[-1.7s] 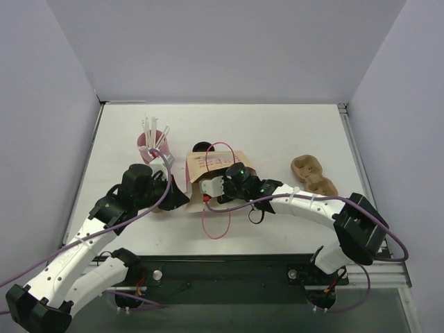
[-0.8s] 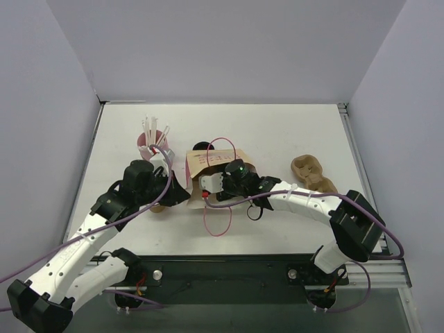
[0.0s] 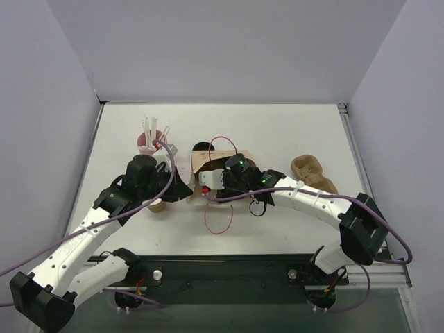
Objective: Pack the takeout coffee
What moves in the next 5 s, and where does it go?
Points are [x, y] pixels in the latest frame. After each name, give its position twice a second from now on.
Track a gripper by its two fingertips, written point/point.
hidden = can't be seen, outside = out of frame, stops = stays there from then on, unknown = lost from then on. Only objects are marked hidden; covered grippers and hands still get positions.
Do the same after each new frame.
paper bag with pink handles: [221, 178] [223, 176] [222, 173] [221, 170] [222, 169] [221, 161] [214, 160] stops
coffee cup with black lid: hidden hidden hidden [232, 169] [233, 168] [231, 162] [221, 160] stops
robot's left gripper: [192, 192]/[192, 192] [193, 189]/[193, 189] [197, 185]/[197, 185] [201, 183]/[201, 183] [200, 185]/[201, 185] [198, 175]/[200, 174] [186, 169]/[197, 163] [146, 137]/[162, 130] [145, 124]/[159, 121] [142, 115]/[153, 113] [139, 122]/[148, 121]
robot's right gripper: [230, 186]/[229, 163] [229, 185]/[229, 161] [230, 177]/[233, 154] [232, 168]/[240, 143] [240, 158]/[253, 135] [247, 143]/[267, 127] [250, 139]/[270, 129] [253, 142]/[273, 137] [258, 154]/[278, 148] [260, 158]/[280, 150] [263, 156]/[283, 149]

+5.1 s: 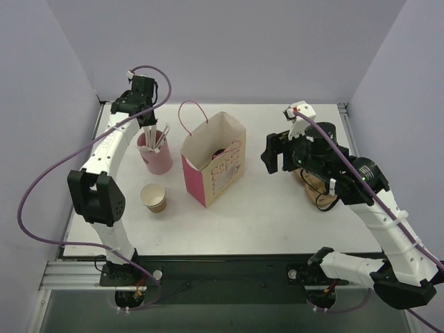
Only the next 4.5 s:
white wrapped straw: [148, 137] [148, 139] [143, 139] [139, 130] [148, 117] [189, 124] [199, 144] [211, 153] stops
robot's left gripper: [139, 123]/[147, 122] [141, 124]/[146, 123] [141, 125]/[142, 124] [123, 110]/[124, 110] [116, 75]/[117, 75] [181, 93]/[182, 93] [197, 122]/[199, 123] [188, 123]/[212, 130] [176, 146]/[199, 153] [178, 147]/[202, 153]
robot's right gripper: [263, 156]/[283, 148] [265, 153]/[286, 146] [266, 153]/[286, 145] [267, 150]/[288, 142] [271, 149]/[292, 141] [277, 148]/[298, 140] [277, 151]/[298, 144] [267, 155]/[293, 149] [254, 153]/[281, 150] [254, 155]/[280, 154]

